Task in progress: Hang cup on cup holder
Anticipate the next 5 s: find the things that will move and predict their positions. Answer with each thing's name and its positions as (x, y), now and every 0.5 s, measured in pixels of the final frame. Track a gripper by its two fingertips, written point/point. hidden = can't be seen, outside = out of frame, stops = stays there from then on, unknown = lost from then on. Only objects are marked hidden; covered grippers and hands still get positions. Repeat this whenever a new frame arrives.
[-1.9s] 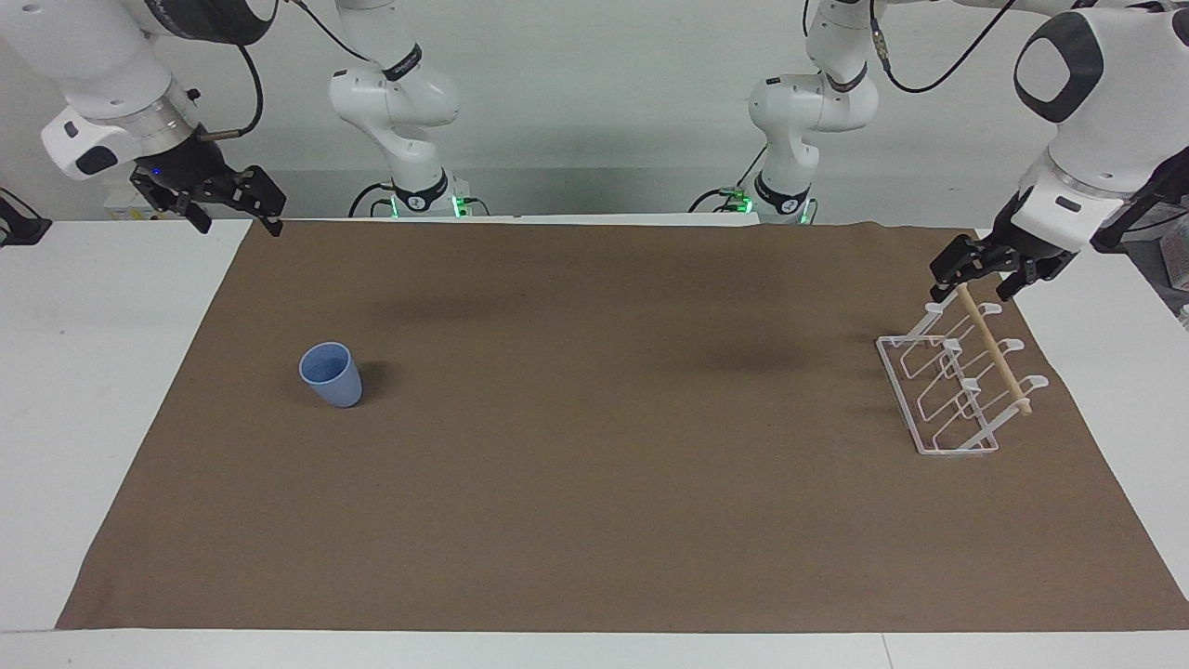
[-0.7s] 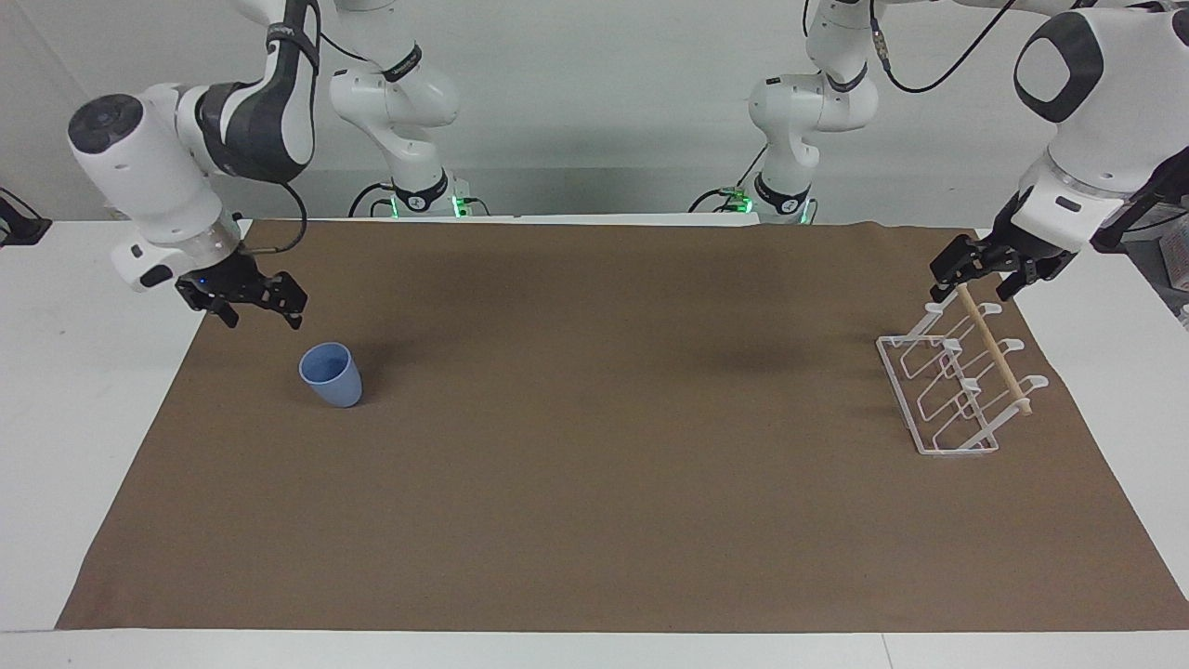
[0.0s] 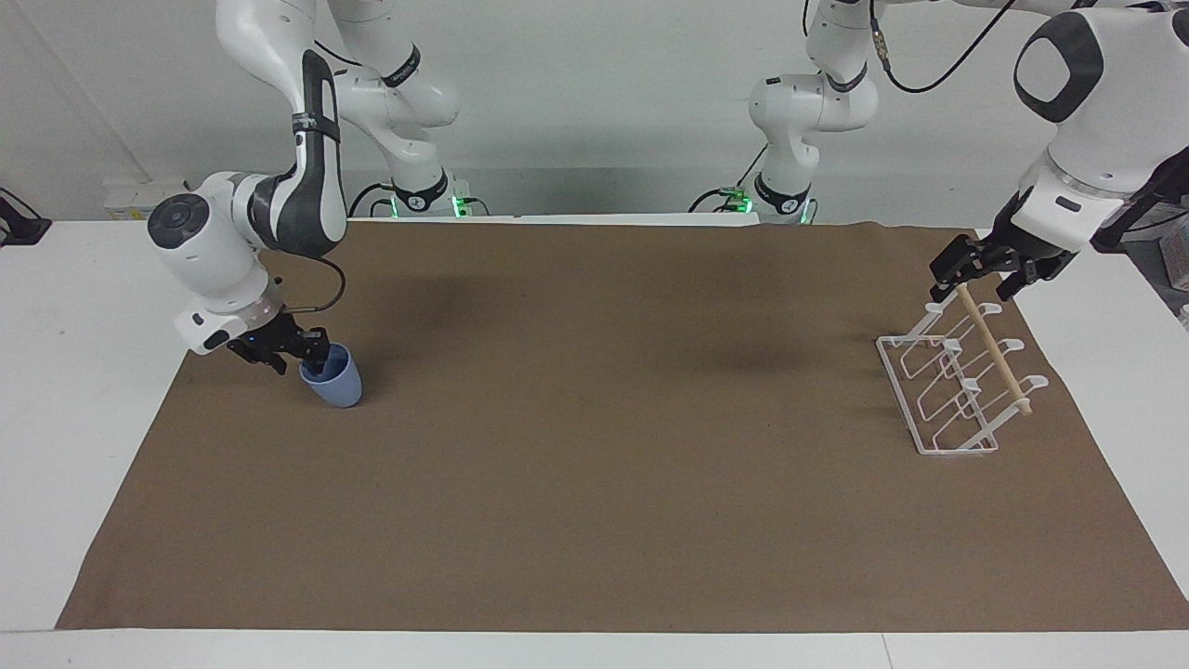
blue plastic cup: (331, 374) (327, 374) (360, 339) (495, 292) (605, 261) (665, 258) (671, 258) (681, 277) stops
robot's left gripper: (940, 296)/(1002, 294) (940, 296)/(1002, 294) (940, 296)/(1002, 294) (940, 296)/(1002, 294) (936, 295)/(999, 294) (895, 289)/(949, 281) (802, 297)/(825, 269) (740, 285)/(742, 244) (707, 285)/(709, 240) (704, 297)/(703, 252) (688, 299)/(685, 254)
robot's right gripper: (282, 369)/(321, 368) (304, 373)/(308, 373) (336, 344)/(339, 343) (441, 295)/(443, 294) (595, 266)/(596, 265) (646, 259)/(647, 259) (654, 257)/(654, 257) (661, 275)/(662, 275) stops

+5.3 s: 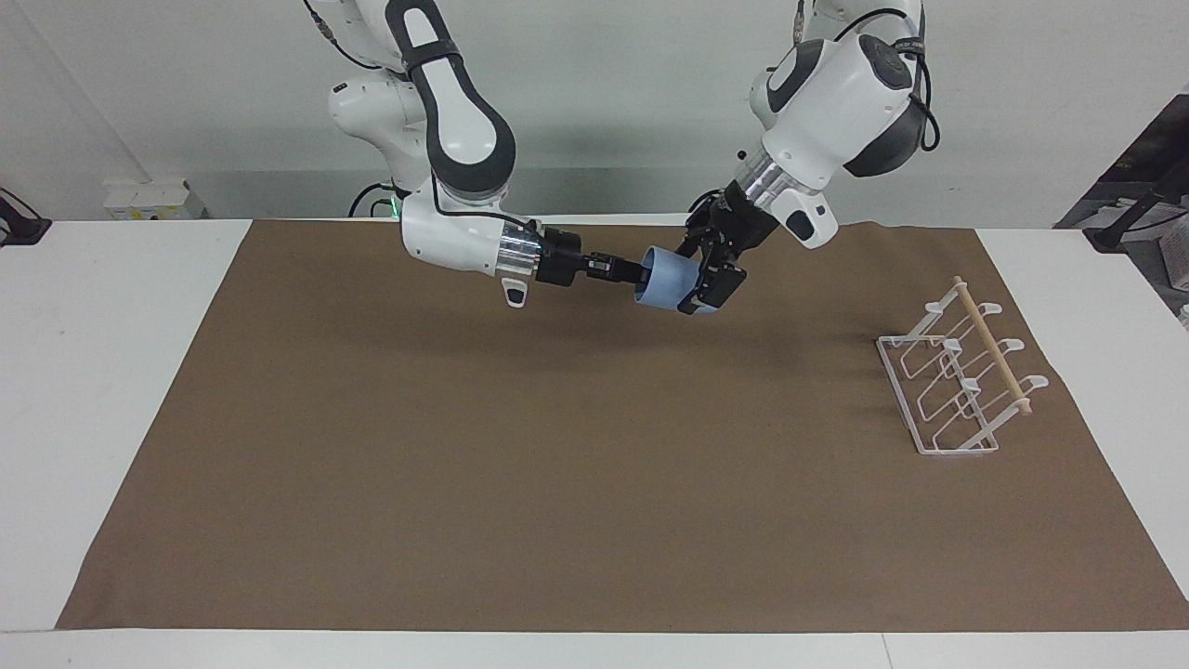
blue plastic cup: (678, 281) (680, 281) (680, 281) (709, 287) (820, 314) (955, 347) (1030, 379) (1018, 388) (991, 374) (996, 381) (985, 386)
robot's left gripper: (685, 309)/(677, 264) (669, 309)/(663, 271) (668, 308)/(662, 271) (683, 314)/(677, 276) (818, 342)/(806, 304) (949, 371)/(939, 329) (1040, 417)/(1040, 369) (1007, 420)/(1011, 374) (996, 401)/(995, 355) (1000, 410)/(998, 366) (981, 415)/(981, 372)
robot's right gripper: (663, 278)/(664, 278) (663, 278)/(664, 279) (662, 278)/(665, 279) (622, 296)/(642, 291) (513, 331)/(552, 320) (352, 340)/(407, 340) (255, 255)/(321, 264) (222, 225)/(290, 235) stops

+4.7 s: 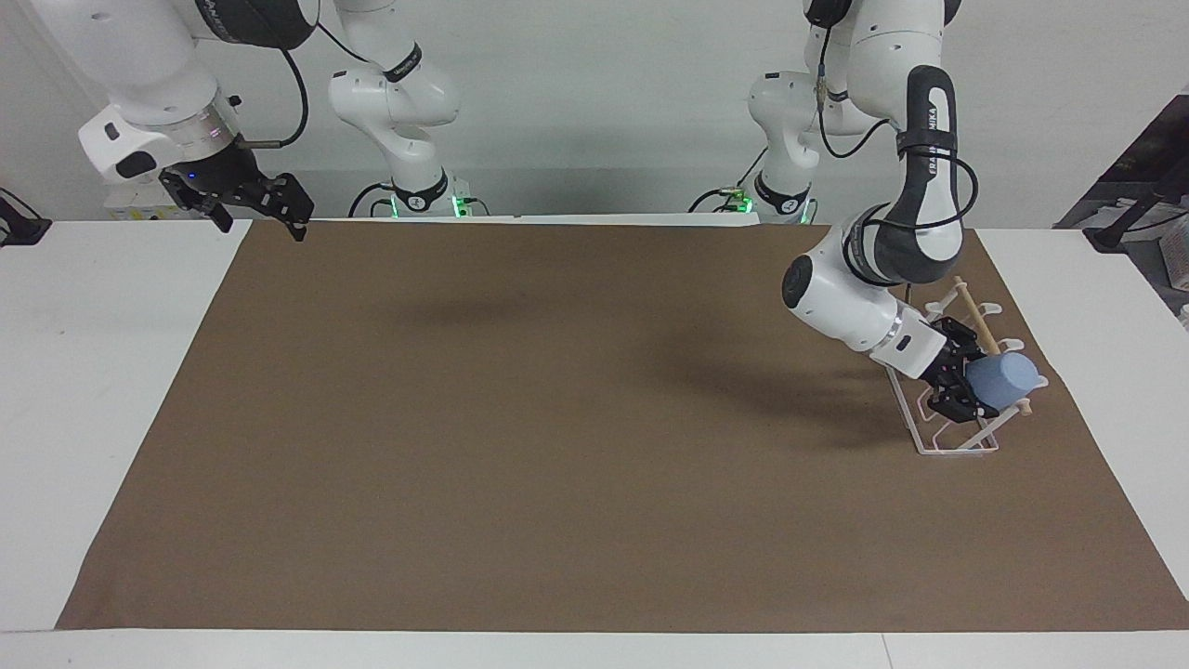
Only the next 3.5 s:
blue plastic cup: (996, 381) (979, 388) (962, 398) (952, 403) stops
robot's left gripper: (996, 412)/(995, 368) (979, 415)/(980, 372) (988, 412)/(985, 361) (1027, 379)/(1032, 320) (966, 339)/(995, 290) (950, 309)/(1004, 286) (942, 291)/(1004, 288) (937, 286)/(998, 280)

